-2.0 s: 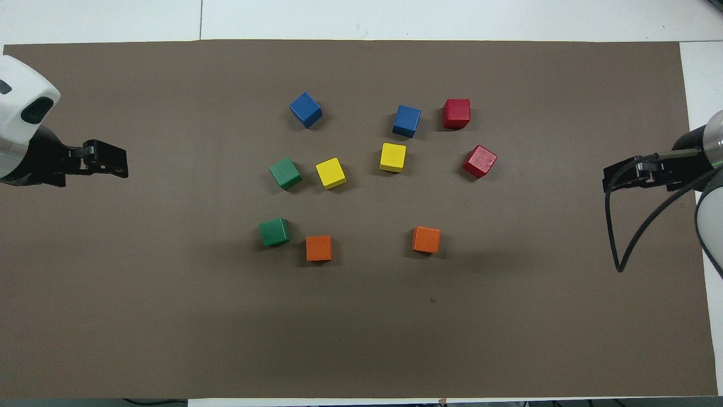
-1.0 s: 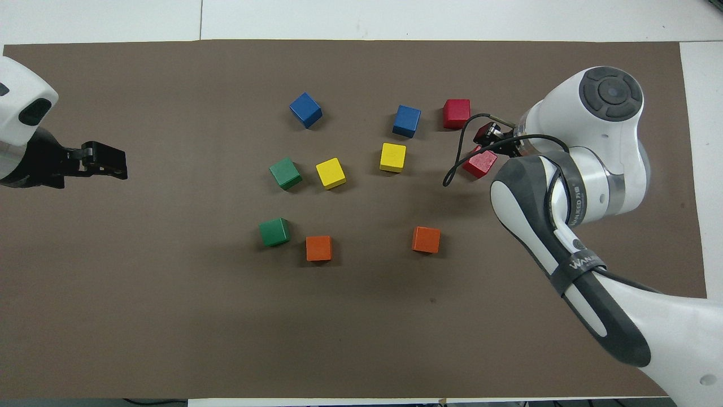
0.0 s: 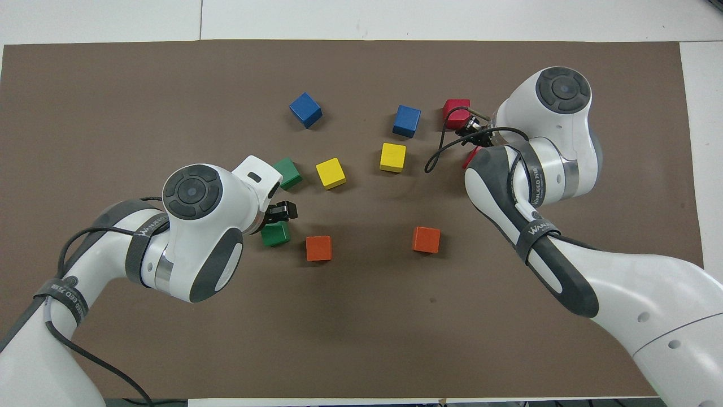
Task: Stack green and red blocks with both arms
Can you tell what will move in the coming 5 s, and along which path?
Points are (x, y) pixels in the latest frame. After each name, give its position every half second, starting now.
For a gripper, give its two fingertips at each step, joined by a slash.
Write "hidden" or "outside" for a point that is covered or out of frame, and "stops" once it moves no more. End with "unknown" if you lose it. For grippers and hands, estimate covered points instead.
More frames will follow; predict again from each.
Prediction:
green block: (273, 232) (273, 232) hidden (181, 201) (149, 197) (140, 197) (145, 199) stops
red block: (479, 162) hidden hidden (491, 157) (548, 163) (579, 169) (577, 169) hidden (576, 168) stops
robot's left gripper: (283, 214)/(242, 222) (289, 227)/(249, 235) (285, 230)/(263, 236) (206, 208)/(181, 211) (149, 201)/(126, 202) (156, 202)/(133, 203) (160, 204)/(131, 205) (200, 153)/(156, 168) (291, 139)/(255, 160) (299, 152)/(266, 173) (301, 162)/(269, 183)
robot's right gripper: (503, 164)/(469, 142) (495, 166)/(462, 146) (488, 163)/(469, 151) (501, 159)/(480, 150) (594, 161)/(570, 160) (595, 166)/(572, 164) (598, 162)/(563, 160) (575, 124)/(530, 122) (492, 115)/(451, 109) (482, 108)/(443, 104) (475, 113)/(441, 109)

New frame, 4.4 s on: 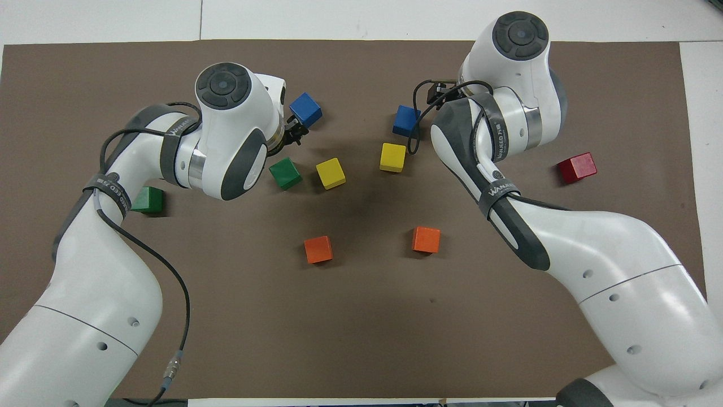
green block: (286, 173) (286, 173) (283, 175) (183, 170) (139, 186) (113, 198) (126, 198) stops
robot's left gripper: (295, 144)/(262, 166) (301, 160)/(269, 181) (293, 171)/(275, 183) (202, 165)/(176, 174) (118, 196)/(92, 198) (134, 200)/(109, 200) (140, 198)/(116, 200) (145, 202)/(121, 203) stops
robot's right gripper: (482, 110)/(442, 105) (478, 111)/(440, 107) (467, 116)/(445, 114) (510, 112)/(486, 111) (591, 144)/(566, 148) (599, 154)/(576, 159) (594, 154)/(571, 160) (597, 157)/(569, 164) (604, 158)/(564, 167) (621, 147)/(578, 158) (656, 157)/(603, 167)

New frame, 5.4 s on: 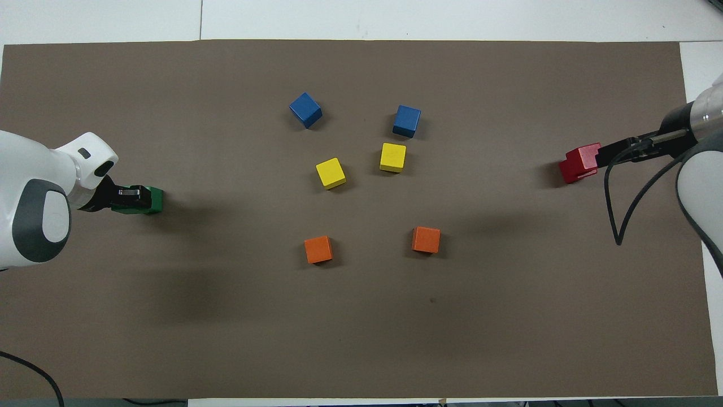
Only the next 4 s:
robot's left gripper: (151, 200)/(110, 202) (127, 194)/(82, 197) (85, 199)/(27, 199) (93, 200)/(35, 200) (109, 195)/(52, 194) (114, 200)/(59, 199) (117, 199)/(60, 199) (104, 193)/(45, 194) (108, 189)/(48, 190)
robot's right gripper: (669, 184)/(613, 194) (676, 186)/(618, 196) (683, 177)/(624, 185) (677, 171)/(617, 177) (683, 171)/(622, 176) (680, 171)/(620, 176) stops

